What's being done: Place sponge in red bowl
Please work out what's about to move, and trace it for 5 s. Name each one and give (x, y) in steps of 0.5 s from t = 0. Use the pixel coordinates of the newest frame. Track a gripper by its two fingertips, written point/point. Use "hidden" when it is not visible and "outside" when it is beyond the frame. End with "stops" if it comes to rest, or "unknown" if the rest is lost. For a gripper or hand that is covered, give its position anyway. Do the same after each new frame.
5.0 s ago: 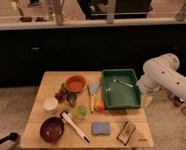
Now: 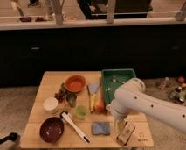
blue sponge: (101, 128) (101, 129) (102, 129) (102, 129) (102, 129) (103, 130) (103, 130) (103, 130) stops
robot's right gripper: (117, 133)/(107, 110) (114, 136)/(104, 113) (110, 139)/(101, 116) (109, 139)/(100, 117) (107, 141)/(98, 119) (106, 141)/(98, 119) (106, 141)/(97, 120) (104, 139)/(97, 120) (104, 138)/(97, 121) (102, 133)/(99, 126) (102, 127)/(101, 126)

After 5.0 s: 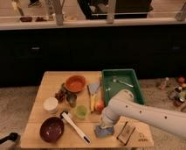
blue sponge: (104, 131) (102, 126) (99, 121) (96, 116) (93, 111) (90, 106) (88, 101) (85, 96) (82, 91) (79, 87) (77, 83)
robot's right gripper: (102, 127)/(101, 126) (99, 122)/(99, 120) (98, 116)/(97, 114) (95, 110)/(94, 108) (91, 103)/(90, 102) (87, 100)/(87, 99) (85, 96)/(84, 95) (81, 92)/(80, 91) (78, 89)/(78, 88) (77, 85)/(76, 84) (73, 82)/(72, 81)

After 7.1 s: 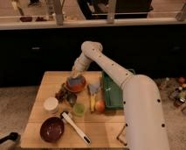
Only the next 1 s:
robot's right gripper: (73, 78)/(73, 77) (75, 80)/(73, 76) (78, 84)/(72, 73)

